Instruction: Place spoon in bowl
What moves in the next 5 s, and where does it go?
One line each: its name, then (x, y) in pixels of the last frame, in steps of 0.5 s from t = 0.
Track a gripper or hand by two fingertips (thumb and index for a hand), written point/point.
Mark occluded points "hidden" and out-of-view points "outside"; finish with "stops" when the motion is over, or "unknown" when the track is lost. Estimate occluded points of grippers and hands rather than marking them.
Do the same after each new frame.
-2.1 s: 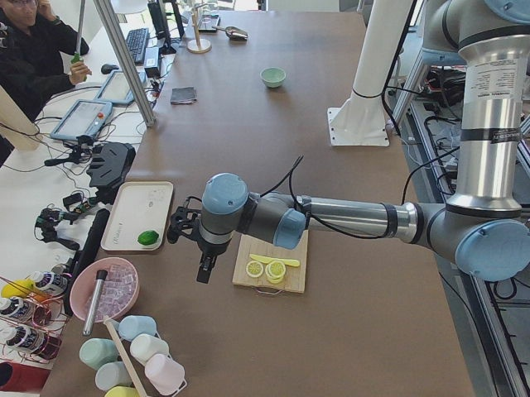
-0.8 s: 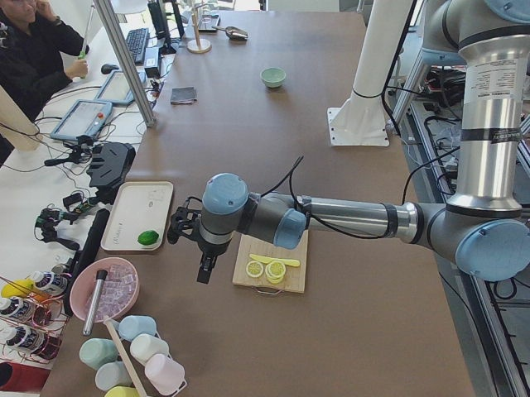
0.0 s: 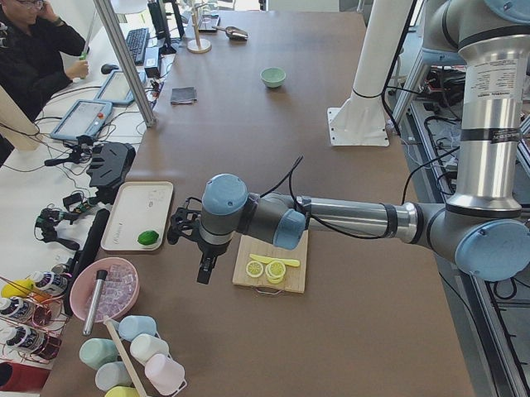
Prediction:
hand on the right: (39, 11)/(41, 3) (44, 14)/(45, 7) (49, 17)/(49, 11) (50, 19)/(49, 13) (50, 20)/(48, 14) (47, 18)/(44, 13) (42, 14)/(38, 9) (37, 10)/(31, 4) stops
robot's left gripper: (204, 278)/(213, 249) (204, 278)/(213, 249) (203, 277)/(212, 248) (202, 276)/(211, 247) (201, 270)/(211, 241) (203, 237)/(215, 212) (200, 213)/(214, 192) (198, 213)/(210, 191) stops
robot's right gripper: (261, 11)/(263, 5) (261, 11)/(263, 5) (260, 10)/(263, 5) (260, 10)/(262, 4) (259, 9)/(261, 3) (256, 9)/(257, 3) (255, 14)/(255, 9) (255, 27)/(253, 22) (258, 43)/(255, 39) (262, 60)/(260, 55) (266, 70)/(263, 64)

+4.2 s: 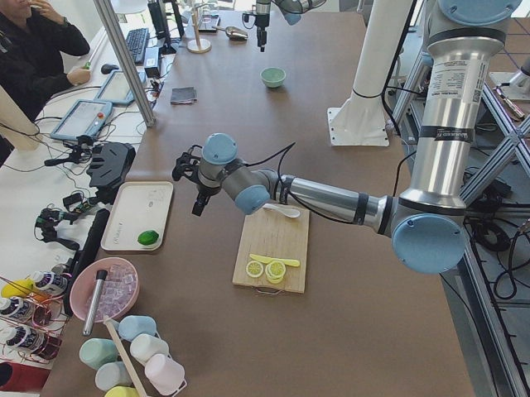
green bowl: (273, 77) (273, 77) (273, 77) (273, 77) (269, 77) (263, 80) (257, 91) (253, 105) (250, 119) stops
robot's left gripper: (198, 212)/(209, 190) (198, 212)/(209, 190) (198, 212)/(209, 190) (197, 210)/(208, 188) (197, 209)/(208, 187) (197, 209)/(208, 187) (198, 209)/(209, 187) (199, 209)/(210, 187) (198, 212)/(210, 191) (196, 209)/(208, 188) (212, 190)/(221, 169)
robot's right gripper: (260, 51)/(257, 46) (263, 65)/(261, 59) (267, 72)/(264, 66) (268, 74)/(266, 70) (267, 72)/(267, 72) (260, 72)/(260, 72) (254, 83)/(254, 83) (251, 103)/(251, 103) (248, 112)/(249, 112) (248, 114)/(249, 110) (242, 103)/(247, 96)

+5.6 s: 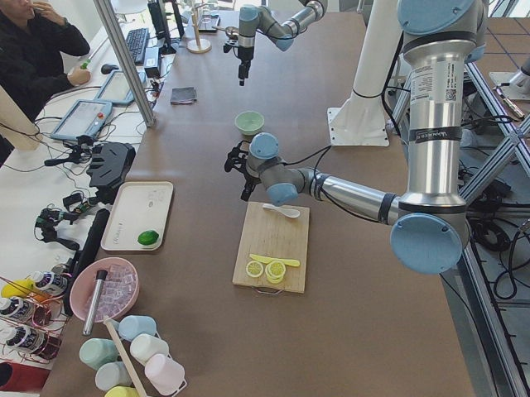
white spoon: (283, 211) (283, 211) (283, 211) (283, 211) (283, 211) (283, 210) (282, 209) (281, 207) (272, 177) (264, 152) (255, 137)
robot's left gripper: (245, 197)/(254, 178) (258, 210)/(267, 190) (264, 214)/(273, 196) (267, 216)/(275, 198) (270, 211)/(274, 204) (271, 211)/(275, 203) (271, 210)/(274, 204) (272, 205)/(273, 204) (270, 186)/(271, 184) (254, 135)/(255, 134) (233, 106)/(233, 105)

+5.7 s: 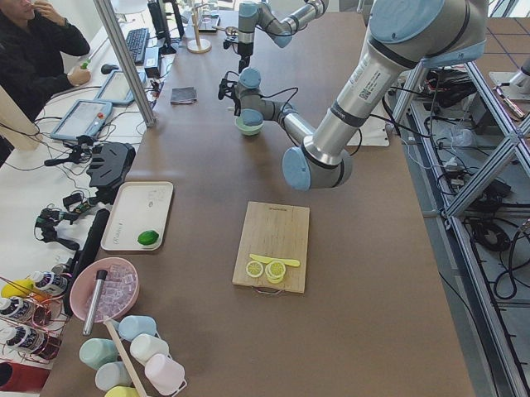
robot's left gripper: (236, 111)/(236, 110) (240, 116)/(240, 114) (234, 121)/(240, 107) (214, 127)/(224, 110) (199, 155)/(212, 137) (195, 200)/(211, 180) (202, 228)/(218, 205) (206, 247)/(220, 221) (204, 265)/(218, 240) (217, 273)/(229, 247) (226, 276)/(235, 248)
robot's right gripper: (239, 79)/(243, 73) (240, 71)/(243, 64) (237, 61)/(239, 55) (240, 42)/(241, 36) (247, 27)/(248, 23) (249, 19)/(251, 14) (254, 17)/(256, 12) (260, 13)/(261, 7) (263, 12)/(264, 6) stops

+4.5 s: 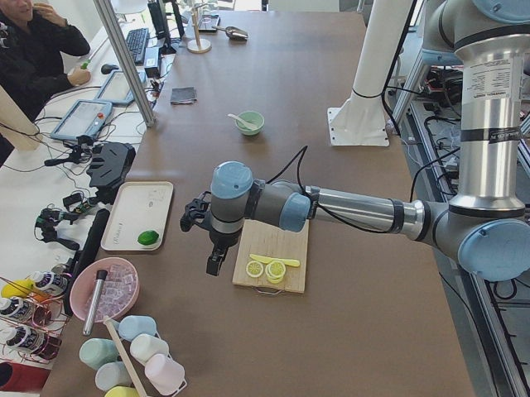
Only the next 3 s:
hand on the right: (38, 13)/(32, 7) (38, 11)/(34, 5) (39, 8)/(35, 2) (40, 11)/(37, 6) (43, 34)/(39, 36) (48, 54)/(45, 60) (56, 73)/(53, 78)

